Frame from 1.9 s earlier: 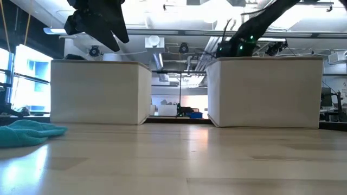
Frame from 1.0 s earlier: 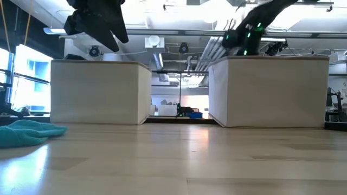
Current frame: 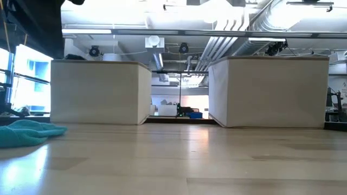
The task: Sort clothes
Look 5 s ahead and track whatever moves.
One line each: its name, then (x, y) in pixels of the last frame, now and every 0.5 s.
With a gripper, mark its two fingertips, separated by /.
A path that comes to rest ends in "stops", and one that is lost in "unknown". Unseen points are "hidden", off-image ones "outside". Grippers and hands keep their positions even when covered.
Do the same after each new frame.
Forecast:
teal sock: (26, 133) (29, 133) (32, 134) (49, 132) (94, 114) (146, 77) (179, 47) (199, 30) (227, 10) hidden hidden
robot's left gripper: (55, 57)/(60, 52) (25, 88)/(31, 86) (23, 145)/(26, 144) (54, 136)/(54, 136) (92, 95)/(92, 95) (154, 41)/(154, 41) (183, 19)/(183, 19) (189, 18)/(190, 17) (142, 79)/(147, 74) (127, 90)/(132, 84) (120, 94)/(125, 87)
robot's right gripper: outside outside outside outside (204, 15)/(200, 23) (198, 11)/(192, 21) (193, 27)/(189, 32) (192, 29)/(192, 30) outside (257, 15)/(257, 15) (252, 74)/(252, 74)

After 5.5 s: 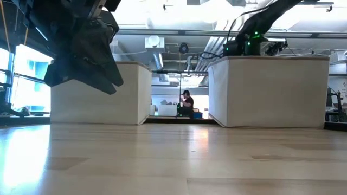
beige fabric bin: (268, 92) (272, 91) (275, 89) (277, 89) (278, 88) (280, 88) (274, 90) stops
robot's left gripper: (115, 93)/(121, 86) (115, 93)/(121, 86) (120, 89)/(126, 81) (122, 81)/(128, 72) (125, 77)/(131, 68) (153, 33)/(156, 22) outside outside (102, 1)/(102, 1) (90, 47)/(88, 50) (85, 70)/(84, 70)
robot's right gripper: (251, 99)/(251, 99) (253, 77)/(258, 77) (272, 75)/(276, 77) (271, 73)/(275, 75) outside/(275, 2) (298, 65)/(294, 66) (278, 36)/(276, 40) outside outside outside outside

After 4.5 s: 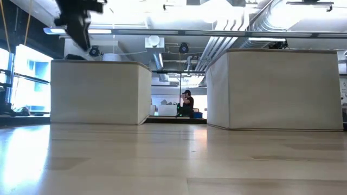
beige fabric bin: (101, 92) (99, 92) (84, 88) (74, 85) (75, 86) (78, 87) stops
robot's left gripper: (90, 47)/(88, 50) (85, 70)/(84, 70) (63, 60)/(63, 60) (55, 55)/(55, 55) (63, 58)/(63, 58) (68, 61)/(67, 60) outside outside outside outside outside

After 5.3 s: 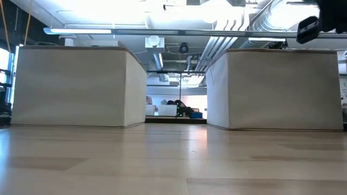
robot's left gripper: outside outside outside outside outside outside (98, 20)/(98, 20) (82, 33)/(82, 33) (82, 42)/(82, 42) (88, 55)/(88, 55) (84, 48)/(84, 48)
robot's right gripper: outside (289, 39)/(289, 39) (276, 47)/(276, 48) stops

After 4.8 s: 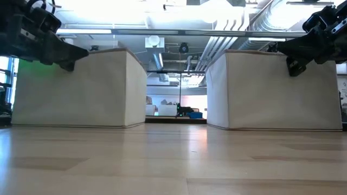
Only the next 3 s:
robot's left gripper: (89, 55)/(89, 55) (75, 36)/(75, 36) (75, 34)/(75, 34) (86, 29)/(86, 29) (88, 49)/(88, 49) (89, 41)/(89, 41) (89, 40)/(89, 40)

